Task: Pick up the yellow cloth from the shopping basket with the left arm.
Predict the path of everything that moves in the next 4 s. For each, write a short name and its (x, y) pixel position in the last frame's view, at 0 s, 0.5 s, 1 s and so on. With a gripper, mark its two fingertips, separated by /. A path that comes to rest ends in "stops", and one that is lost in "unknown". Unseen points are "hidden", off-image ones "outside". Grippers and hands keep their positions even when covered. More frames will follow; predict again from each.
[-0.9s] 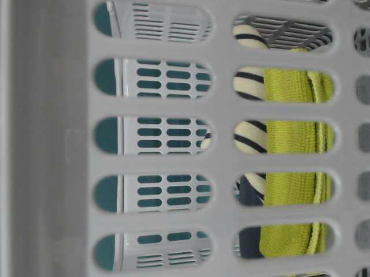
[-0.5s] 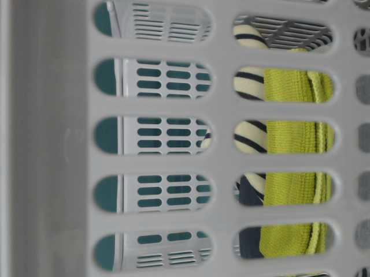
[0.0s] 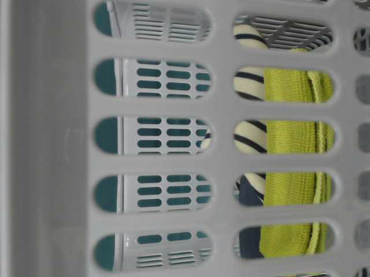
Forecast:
yellow cloth: (297, 161) (297, 161) (297, 161) (298, 162) (293, 163) (155, 152) hidden hidden hidden
black two-finger gripper: outside (104, 166)/(110, 197) (215, 153)/(218, 176) (308, 158)/(320, 172) (303, 157)/(308, 167) outside outside outside outside

